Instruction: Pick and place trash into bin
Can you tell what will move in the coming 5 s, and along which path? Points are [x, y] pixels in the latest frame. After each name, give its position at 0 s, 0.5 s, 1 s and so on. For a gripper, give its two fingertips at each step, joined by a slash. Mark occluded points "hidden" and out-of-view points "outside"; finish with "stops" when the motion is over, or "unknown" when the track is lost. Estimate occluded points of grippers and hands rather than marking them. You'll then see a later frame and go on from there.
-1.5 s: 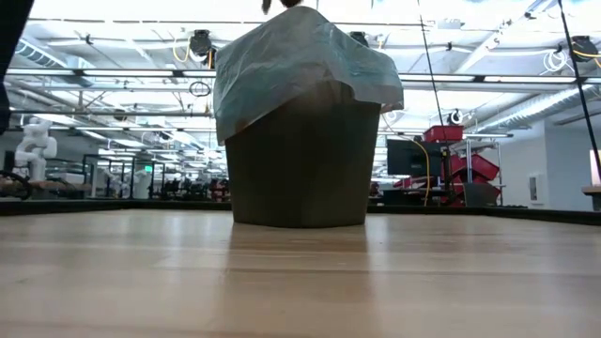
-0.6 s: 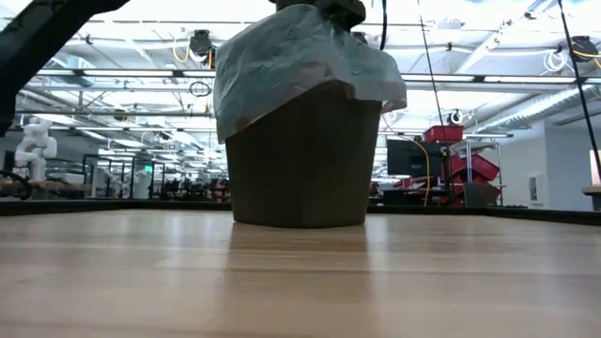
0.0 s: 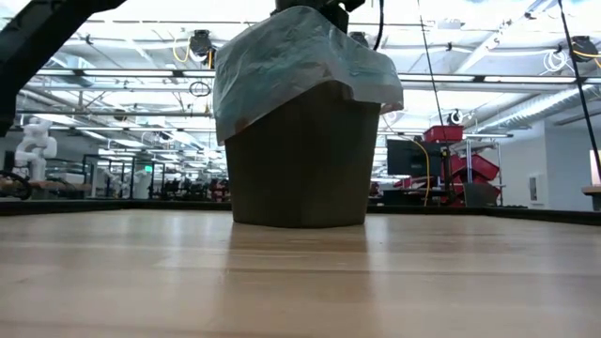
robot's left gripper: [293, 90]/[313, 79] [294, 61]/[316, 45] outside outside outside outside outside outside outside outside outside

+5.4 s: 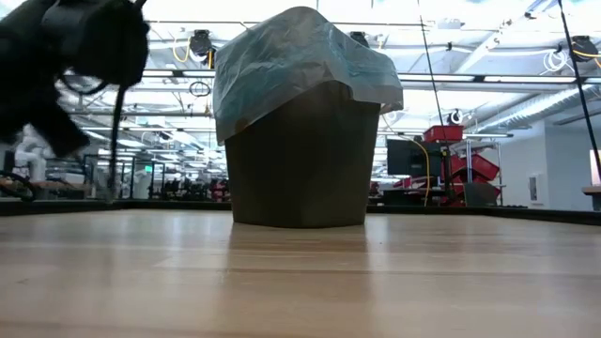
dark trash bin with plastic liner: [304, 119] [304, 119] [304, 119] [304, 119] [311, 119] [321, 117] stops
robot's left gripper: outside [80, 62]/[80, 62] outside [284, 50]/[284, 50] [293, 117]/[293, 117] [321, 33]/[321, 33] [332, 38]/[332, 38] [320, 104]/[320, 104] [334, 114]/[334, 114] [322, 82]/[322, 82] [316, 110]/[316, 110]

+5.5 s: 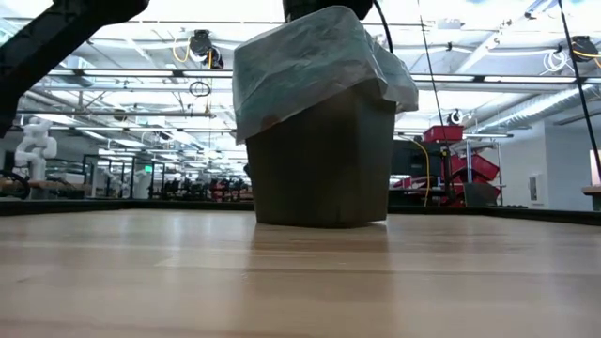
dark trash bin with plastic liner: [323, 117] [324, 117] [325, 116] [327, 116] [327, 116] [327, 116] [327, 116] [327, 116] [335, 117] [342, 117] [343, 117]
robot's left gripper: [317, 123]/[317, 123] [331, 68]/[331, 68] [333, 101]/[333, 101] [331, 85]/[339, 75] [335, 68]/[349, 41] [340, 24]/[344, 15] [303, 68]/[303, 67] [309, 103]/[309, 103] [323, 121]/[323, 121] [340, 63]/[340, 63] [336, 33]/[336, 33]

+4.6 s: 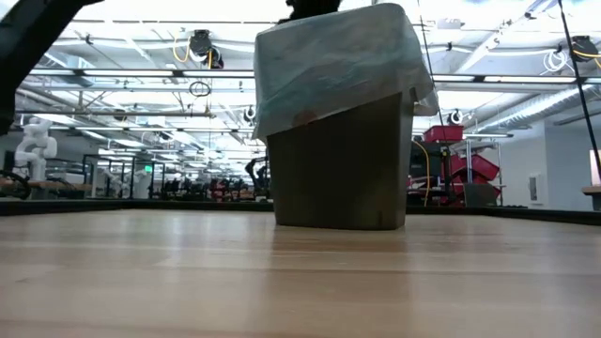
robot's left gripper: [337, 52]/[337, 52] [341, 29]/[341, 29] [325, 66]/[325, 66] [341, 72]/[341, 72] [362, 63]/[362, 63] outside outside outside outside outside [194, 30]/[194, 30]
robot's right gripper: outside outside outside outside outside outside outside outside outside outside [558, 19]/[558, 19]

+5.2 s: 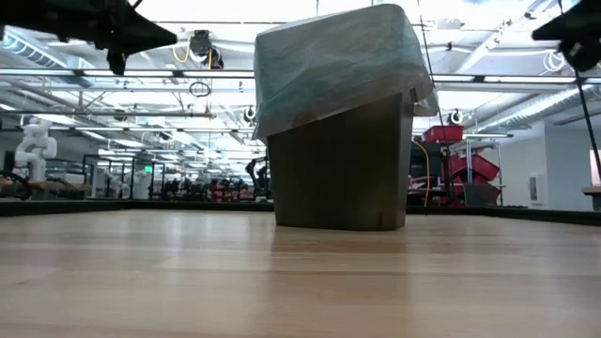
robot's left gripper: [179, 38]/[179, 38] [165, 57]/[165, 57] [169, 83]/[169, 83] [167, 109]/[167, 109] [168, 118]/[168, 118] stops
robot's right gripper: [534, 36]/[534, 36] [470, 56]/[470, 56] [460, 93]/[460, 93] [458, 99]/[458, 99] [457, 105]/[457, 105] stops

